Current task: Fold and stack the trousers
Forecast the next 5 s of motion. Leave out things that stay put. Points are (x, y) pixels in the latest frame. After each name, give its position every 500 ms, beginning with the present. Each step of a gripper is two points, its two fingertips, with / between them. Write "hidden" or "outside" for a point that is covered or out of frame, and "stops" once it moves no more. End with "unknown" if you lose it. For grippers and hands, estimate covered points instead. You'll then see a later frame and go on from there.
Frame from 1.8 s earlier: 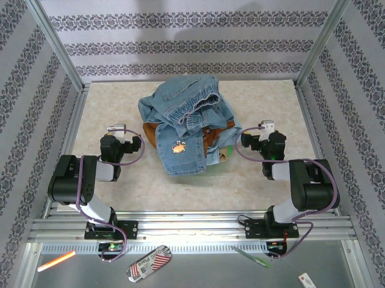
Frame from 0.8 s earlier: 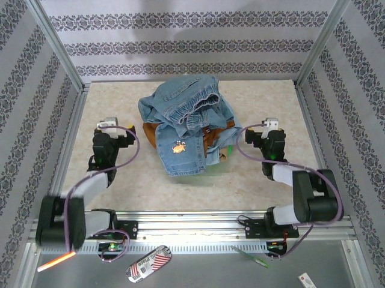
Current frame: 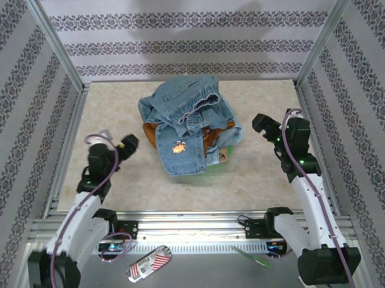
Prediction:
blue denim trousers: (185, 118) (196, 111) (222, 99) (230, 94) (233, 94) (243, 86) (246, 84) (250, 85) (266, 88) (281, 91) (284, 83)
green plastic basket: (190, 132) (202, 126) (223, 114) (231, 108) (232, 107) (240, 102) (242, 100) (244, 100) (254, 102) (267, 105) (270, 98)
brown trousers: (186, 129) (198, 121) (219, 111) (227, 108) (229, 107) (239, 101) (242, 100) (246, 100) (262, 102) (275, 102) (279, 93)
robot's left gripper: (123, 145)/(135, 136) (173, 156)/(183, 156) (235, 151)/(244, 157) (229, 152)/(237, 162) (158, 146)/(175, 151) (148, 143)/(168, 144) (179, 105)/(194, 102) (190, 96)/(199, 90) (215, 105)/(225, 100) (213, 123)/(223, 120) (172, 127)/(181, 124)
robot's right gripper: (259, 117)/(276, 127) (255, 123)/(271, 132) (264, 121)/(282, 132) (258, 126)/(269, 131) (225, 146)/(225, 146) (263, 127)/(263, 127) (272, 128)/(273, 129) (268, 135)/(277, 143) (274, 139)/(276, 141) (267, 150)/(272, 155) (270, 135)/(275, 140)

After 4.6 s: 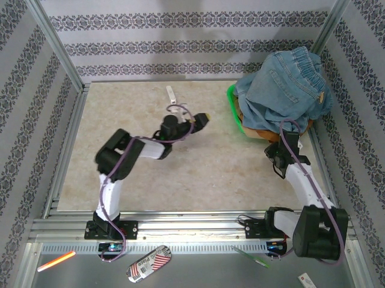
blue denim trousers: (283, 91) (284, 81) (280, 70) (279, 72) (279, 72) (279, 73) (259, 96) (215, 146) stops
green plastic basket: (269, 105) (270, 96) (268, 89) stops
brown trousers: (278, 102) (280, 91) (277, 83) (277, 87) stops
robot's left gripper: (200, 121)/(209, 116) (170, 126)/(179, 123) (165, 125)/(176, 124) (147, 132)/(160, 131) (137, 144)/(151, 142) (135, 146)/(150, 144) (112, 132)/(129, 125) (99, 133)/(119, 124) (182, 159)/(199, 173) (207, 165)/(220, 183) (211, 169)/(211, 169)
robot's right gripper: (271, 150)/(276, 156) (269, 129)/(274, 134) (263, 117)/(269, 121) (271, 104)/(280, 114) (276, 80)/(286, 94) (272, 80)/(272, 80) (210, 88)/(210, 88) (162, 159)/(173, 156) (250, 135)/(262, 144) (251, 145)/(260, 155) (249, 148)/(257, 158)

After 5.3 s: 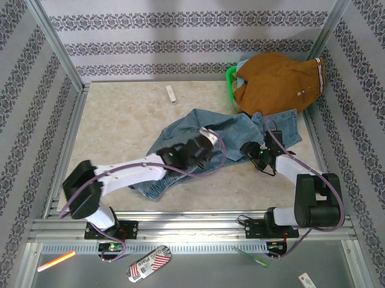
blue denim trousers: (212, 146) (203, 141) (193, 146) (182, 160) (175, 163) (173, 163) (173, 164) (173, 164) (169, 164) stops
robot's left gripper: (206, 148)/(206, 148) (157, 119)/(158, 119) (114, 115)/(115, 115) (92, 122)/(92, 122) (86, 118)/(88, 117) (86, 119)/(108, 108) (110, 167)/(134, 162) (110, 171)/(116, 169) (82, 178)/(82, 178) (57, 172)/(68, 151) (82, 135)/(96, 121)
robot's right gripper: (242, 150)/(250, 160) (246, 155)/(246, 155) (251, 154)/(251, 154) (239, 178)/(239, 178) (227, 175)/(227, 175) (224, 167)/(226, 169) (223, 164)/(227, 166) (224, 162)/(228, 164) (232, 161)/(237, 164) (237, 162)/(247, 169) (244, 157)/(248, 160)

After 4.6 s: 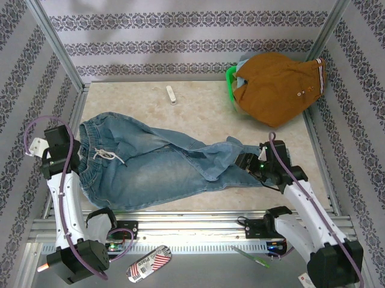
robot's left gripper: (55, 166)/(65, 145) (106, 137)/(121, 126) (117, 172)/(132, 160) (111, 174)/(123, 159) (104, 172)/(114, 157) (91, 174)/(94, 156) (101, 150)/(108, 132) (85, 128)/(95, 109) (72, 157)/(83, 140) (75, 156)/(84, 146) (76, 146)/(77, 145)
robot's right gripper: (237, 162)/(247, 169) (242, 153)/(249, 158) (231, 147)/(240, 151) (228, 152)/(229, 152) (251, 116)/(251, 116) (277, 126)/(280, 128) (250, 131)/(260, 136) (213, 143)/(223, 146) (213, 137)/(223, 140) (213, 135)/(223, 138) (214, 134)/(224, 137)

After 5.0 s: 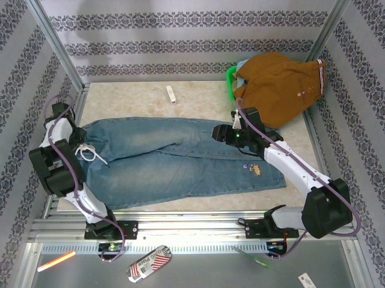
blue denim trousers: (168, 159) (168, 159) (167, 159) (166, 155) (165, 152) (165, 151) (165, 151) (165, 150) (159, 145) (162, 148) (168, 153)
robot's left gripper: (76, 146)/(77, 145) (63, 153)/(73, 141) (115, 133)/(129, 123) (121, 129)/(134, 120) (122, 130)/(135, 117) (158, 169)/(175, 163) (145, 173)/(163, 168) (142, 167)/(161, 163) (140, 155)/(160, 151) (135, 149)/(154, 144) (131, 159)/(151, 153)
robot's right gripper: (214, 134)/(224, 137) (216, 132)/(227, 136) (214, 141)/(224, 146) (214, 133)/(224, 138) (222, 126)/(233, 132) (254, 166)/(264, 176) (250, 181)/(259, 193) (263, 175)/(263, 175) (263, 136)/(263, 136) (260, 98)/(260, 98) (272, 170)/(282, 178)

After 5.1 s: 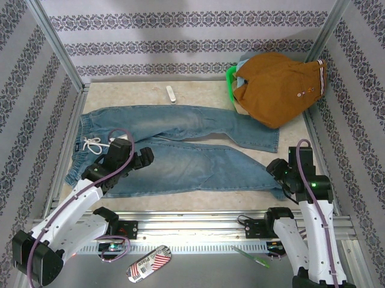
blue denim trousers: (168, 153) (170, 153) (170, 156) (170, 157) (171, 156) (172, 154) (172, 157) (172, 157) (173, 157) (176, 156) (179, 156)
robot's left gripper: (129, 160)/(149, 154) (129, 176)/(133, 174) (123, 183)/(123, 183) (127, 154)/(128, 153) (130, 143)/(139, 132) (130, 132)/(130, 132) (126, 142)/(127, 141) (135, 148)/(146, 136) (148, 172)/(159, 164) (149, 175)/(163, 166) (83, 165)/(90, 145)
robot's right gripper: (273, 168)/(283, 177) (234, 153)/(234, 153) (230, 177)/(236, 182) (233, 156)/(241, 162) (229, 135)/(237, 146) (234, 138)/(234, 138) (244, 150)/(244, 150) (237, 148)/(242, 154) (250, 175)/(250, 175) (257, 162)/(257, 162) (246, 151)/(248, 153)

